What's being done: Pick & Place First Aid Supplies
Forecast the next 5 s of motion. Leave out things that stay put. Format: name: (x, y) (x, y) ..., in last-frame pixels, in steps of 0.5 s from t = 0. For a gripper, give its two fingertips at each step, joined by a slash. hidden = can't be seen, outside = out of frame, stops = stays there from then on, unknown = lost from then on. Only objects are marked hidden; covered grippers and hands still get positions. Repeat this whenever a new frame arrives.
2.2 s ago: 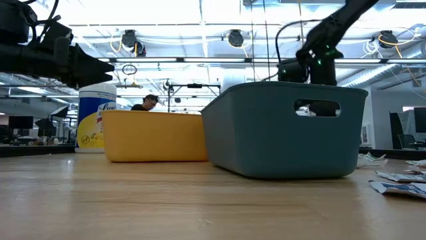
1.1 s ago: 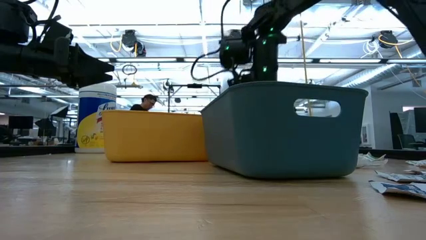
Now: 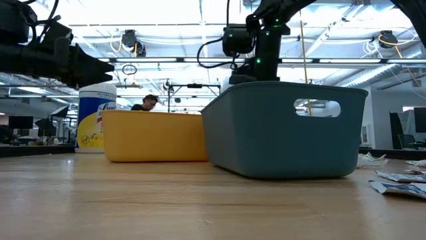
robot's right gripper: (251, 115)/(265, 113) (266, 109)/(283, 108) (310, 117)/(329, 114) (332, 126)/(352, 123) (336, 144)/(357, 141) (341, 147)/(346, 147) (340, 139)/(340, 139) (328, 111)/(328, 111) (299, 100)/(299, 100) (269, 104)/(269, 104) (257, 120)/(257, 120)

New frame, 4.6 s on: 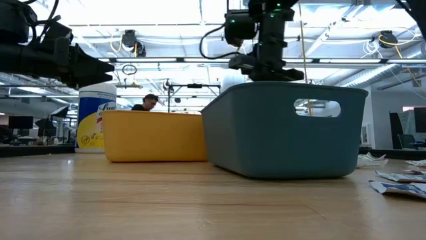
white and green packet: (371, 157) (371, 157) (371, 157) (371, 157) (371, 157) (371, 157) (371, 157) (354, 146) (327, 126) hidden hidden
robot's right gripper: (263, 104)/(263, 104) (257, 126)/(257, 126) (250, 128)/(256, 128) (254, 112)/(267, 113) (310, 114)/(326, 115) (347, 125)/(364, 124) (355, 148)/(371, 146) (361, 145)/(362, 145) (347, 120)/(348, 120) (282, 108)/(282, 108) (262, 123)/(262, 123)

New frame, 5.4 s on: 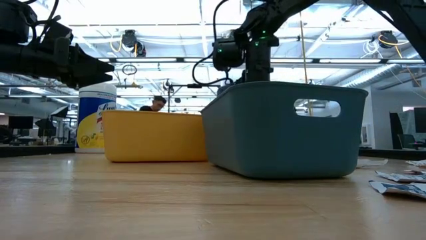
robot's right gripper: (255, 127)/(256, 127) (248, 117)/(260, 118) (276, 106)/(286, 107) (309, 113)/(321, 113) (325, 142)/(338, 142) (336, 150)/(341, 150) (336, 131)/(336, 131) (313, 102)/(313, 102) (260, 106)/(260, 106) (254, 128)/(255, 128) (246, 117)/(261, 117)

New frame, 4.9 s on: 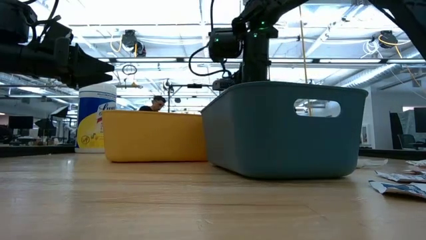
white printed packet: (419, 163) (419, 163) (419, 163) (419, 163) (419, 163) (415, 154) (401, 122) (386, 84) hidden hidden hidden
robot's right gripper: (246, 121)/(258, 121) (268, 99)/(288, 101) (336, 108)/(360, 108) (378, 115)/(408, 115) (397, 145)/outside (401, 156)/(422, 156) (402, 105)/(402, 105) (340, 90)/(340, 90) (272, 103)/(272, 103) (251, 132)/(251, 132) (243, 123)/(254, 122)

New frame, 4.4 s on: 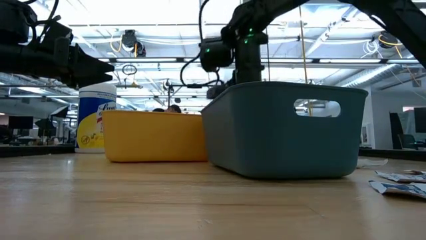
robot's right gripper: (253, 129)/(253, 129) (246, 129)/(253, 129) (242, 104)/(254, 106) (280, 108)/(290, 110) (317, 125)/(324, 126) (312, 152)/(319, 150) (319, 152)/(319, 152) (310, 106)/(310, 106) (277, 91)/(277, 91) (259, 115)/(259, 115) (248, 121)/(253, 122)

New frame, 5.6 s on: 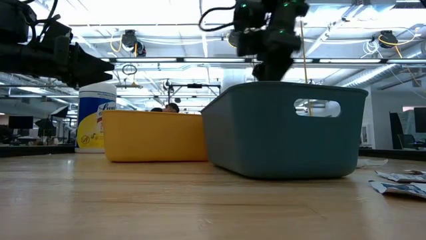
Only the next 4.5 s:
robot's right gripper: (263, 93)/(257, 97) (332, 86)/(309, 92) (367, 111)/(337, 116) (376, 156)/(346, 153) (358, 147)/(357, 147) (348, 100)/(347, 100) (283, 91)/(283, 91) (262, 116)/(262, 116) (249, 134)/(249, 134) (243, 121)/(253, 123)

